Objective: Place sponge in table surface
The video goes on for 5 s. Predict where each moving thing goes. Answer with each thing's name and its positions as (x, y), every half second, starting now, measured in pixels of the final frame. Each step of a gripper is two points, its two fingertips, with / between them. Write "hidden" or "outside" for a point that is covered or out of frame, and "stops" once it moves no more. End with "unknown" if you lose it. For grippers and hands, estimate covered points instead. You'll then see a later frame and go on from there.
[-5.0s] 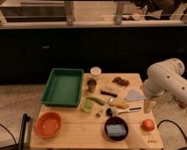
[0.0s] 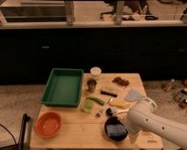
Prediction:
robot's right gripper: (132, 139)/(118, 118) (132, 140)/(119, 120) (132, 139)/(118, 118) (128, 139)/(116, 116) (123, 138)/(116, 114) (120, 131)/(116, 119) (119, 135)/(113, 116) (118, 135)/(112, 116) (118, 135)/(112, 117) (117, 135)/(111, 117) (116, 135)/(111, 120)

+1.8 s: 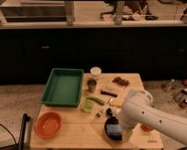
robot's right gripper: (125, 138)/(115, 115) (121, 134)/(116, 117) (119, 133)/(114, 117) (118, 135)/(112, 116) (118, 135)/(112, 116) (118, 135)/(112, 117) (116, 135)/(111, 118) (115, 131)/(112, 124) (115, 128)/(115, 126) (116, 130)/(114, 126) (117, 132)/(114, 124)

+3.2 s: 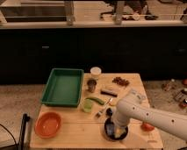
dark purple bowl: (116, 129) (117, 129) (117, 129) (117, 130) (117, 130) (118, 130) (118, 130) (118, 131) stops
robot's right gripper: (116, 135)/(111, 120) (114, 128)/(114, 126) (115, 128)/(115, 126) (116, 130)/(115, 126) (118, 134)/(114, 124) (117, 131)/(115, 125) (117, 132)/(115, 126) (118, 132)/(116, 126) (118, 133)/(116, 127) (118, 130)/(117, 128) (114, 131)/(114, 130)

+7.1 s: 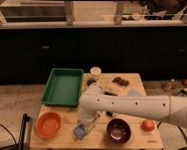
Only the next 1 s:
robot's right gripper: (83, 129)/(82, 128) (85, 133)/(79, 128) (91, 135)/(75, 122)

